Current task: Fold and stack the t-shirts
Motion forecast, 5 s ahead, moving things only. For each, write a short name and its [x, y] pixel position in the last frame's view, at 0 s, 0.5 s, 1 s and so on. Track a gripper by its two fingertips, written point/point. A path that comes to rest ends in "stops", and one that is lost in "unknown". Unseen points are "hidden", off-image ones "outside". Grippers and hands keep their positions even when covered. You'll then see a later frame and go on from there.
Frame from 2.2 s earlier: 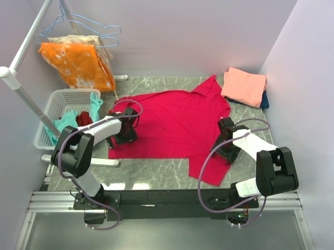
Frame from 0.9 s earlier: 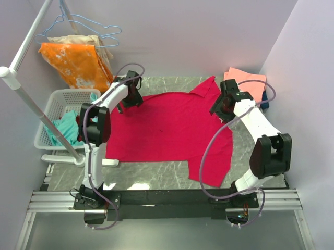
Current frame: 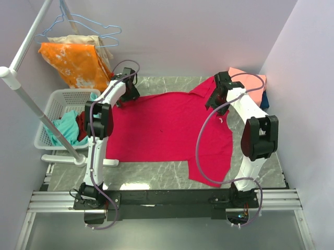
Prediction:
robot's left gripper: [121, 107]/[134, 100] [119, 97]/[131, 90] [112, 93]/[125, 86] [122, 104]/[136, 97] [124, 109]/[138, 102] [123, 110]/[138, 104] [122, 111]/[137, 105] [121, 111]/[135, 105] stops
robot's right gripper: [209, 110]/[217, 115] [208, 111]/[216, 115] [208, 107]/[216, 111] [202, 99]/[208, 102] [198, 92]/[203, 96] [200, 92]/[204, 95] [202, 96]/[206, 98] [201, 95]/[201, 95] [201, 95]/[203, 97] [203, 97]/[205, 99] [203, 98]/[203, 98]

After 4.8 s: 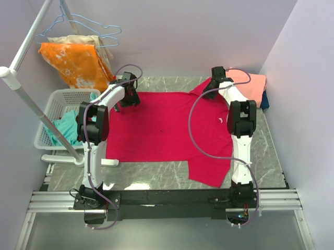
robot's left gripper: [120, 112]/[135, 106] [120, 112]/[135, 107] [120, 112]/[135, 107] [120, 112]/[135, 106] [120, 112]/[135, 106] [120, 112]/[135, 107] [120, 112]/[135, 107] [120, 112]/[134, 107] [120, 112]/[134, 107] [118, 117]/[133, 112] [116, 127]/[131, 121]
robot's right gripper: [203, 97]/[203, 97] [202, 97]/[203, 98] [203, 97]/[205, 98] [202, 96]/[204, 98] [202, 97]/[204, 98] [200, 97]/[200, 97] [198, 93]/[198, 93] [191, 79]/[191, 79] [188, 80]/[190, 84] [201, 82]/[206, 86] [213, 116]/[218, 119]

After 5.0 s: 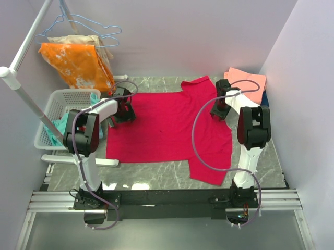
robot's left gripper: [116, 128]/[131, 122] [115, 130]/[130, 123] [116, 134]/[131, 127] [116, 128]/[132, 122] [123, 117]/[138, 112] [121, 115]/[135, 109] [121, 108]/[135, 103] [120, 109]/[134, 104] [115, 96]/[131, 91] [108, 124]/[125, 119] [105, 145]/[122, 138]
robot's right gripper: [214, 118]/[219, 120] [220, 125]/[225, 127] [223, 133]/[228, 135] [224, 127]/[229, 129] [215, 97]/[221, 100] [211, 103]/[216, 105] [212, 103]/[217, 106] [213, 94]/[219, 98] [220, 70]/[232, 77] [215, 116]/[226, 122] [209, 149]/[219, 155]

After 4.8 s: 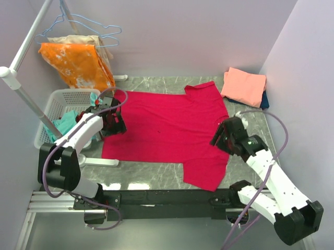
robot's left gripper: [104, 140]/[122, 134] [108, 147]/[125, 141] [105, 154]/[121, 147] [104, 158]/[117, 150] [102, 161]/[114, 153] [103, 157]/[115, 149] [104, 158]/[112, 151] [107, 157]/[114, 153] [110, 156]/[114, 154] [112, 157]/[112, 157] [115, 143]/[115, 143]
robot's right gripper: [211, 142]/[222, 148] [208, 155]/[219, 160] [206, 157]/[215, 162] [201, 156]/[211, 161] [200, 155]/[210, 159] [199, 153]/[208, 157] [197, 152]/[207, 156] [196, 151]/[206, 154] [197, 151]/[206, 155] [197, 150]/[206, 154] [199, 148]/[209, 152]

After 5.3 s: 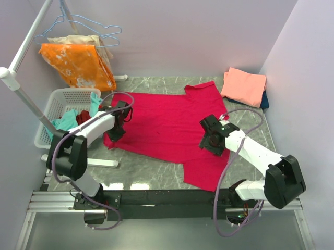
red t-shirt: [173, 130] [174, 129] [175, 128] [175, 128] [174, 128] [173, 128] [173, 128] [173, 120] [173, 115] stops
robot's left gripper: [115, 141]/[115, 141] [117, 132]/[117, 132] [114, 129]/[114, 129] [114, 129]/[114, 129] [112, 136]/[112, 136] [113, 141]/[113, 141] [113, 141]/[113, 141] [113, 127]/[113, 127] [115, 122]/[115, 122] [114, 119]/[120, 116] [109, 117]/[121, 112]
robot's right gripper: [203, 149]/[213, 154] [214, 169]/[223, 174] [213, 176]/[222, 181] [214, 177]/[214, 177] [218, 170]/[218, 170] [223, 169]/[223, 169] [223, 163]/[223, 163] [227, 144]/[227, 144] [223, 128]/[223, 128] [221, 124]/[222, 125] [221, 118]/[225, 121]

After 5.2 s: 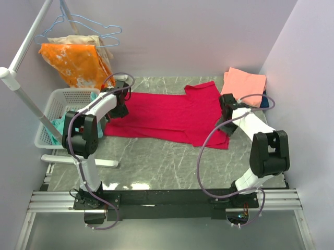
robot's left gripper: [109, 122]/[121, 117] [109, 133]/[121, 128] [106, 136]/[118, 132] [104, 138]/[116, 134] [107, 135]/[120, 132] [107, 129]/[120, 127] [107, 125]/[120, 122] [108, 124]/[121, 122] [110, 126]/[122, 123] stops
robot's right gripper: [221, 131]/[227, 135] [219, 136]/[225, 141] [217, 139]/[221, 141] [226, 137]/[230, 139] [232, 138]/[232, 138] [231, 130]/[231, 130] [222, 115]/[222, 115] [215, 107]/[221, 112] [211, 117]/[217, 121] [207, 127]/[212, 130] [206, 129]/[212, 133]

